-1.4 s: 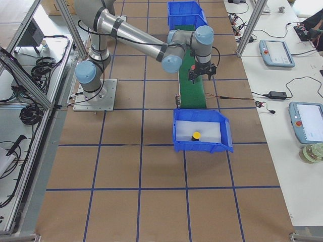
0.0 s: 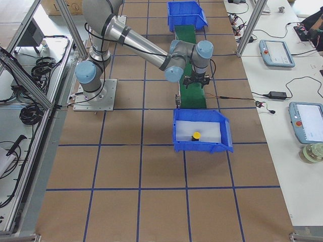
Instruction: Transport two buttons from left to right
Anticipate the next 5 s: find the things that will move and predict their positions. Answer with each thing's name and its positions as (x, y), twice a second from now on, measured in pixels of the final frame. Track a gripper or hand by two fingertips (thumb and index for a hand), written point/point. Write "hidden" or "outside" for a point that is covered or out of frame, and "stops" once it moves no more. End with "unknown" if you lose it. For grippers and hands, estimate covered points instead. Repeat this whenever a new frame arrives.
red push button: hidden hidden hidden hidden hidden (196, 84) (197, 85) (199, 87) (203, 91) (202, 109) (200, 124)
black robot gripper: (187, 88)/(202, 88) (187, 88)/(203, 87) (188, 88)/(203, 87) (188, 87)/(203, 86) (188, 85)/(203, 85) (190, 85)/(202, 85) (194, 86)/(201, 86) (196, 88)/(203, 88) (199, 92)/(207, 92) (198, 111)/(206, 110) (196, 125)/(204, 125)
human hand: outside outside outside outside outside (298, 8)/(295, 8) (283, 5)/(278, 4) stops

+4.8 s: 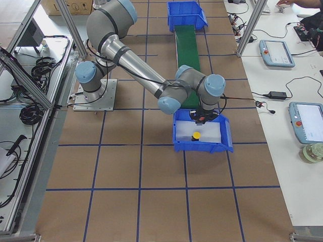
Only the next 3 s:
black robot gripper: (197, 122)/(204, 122) (195, 128)/(203, 128) (191, 106)/(201, 109) (186, 81)/(199, 87) (181, 56)/(197, 65) (179, 43)/(189, 49) (177, 31)/(181, 34)

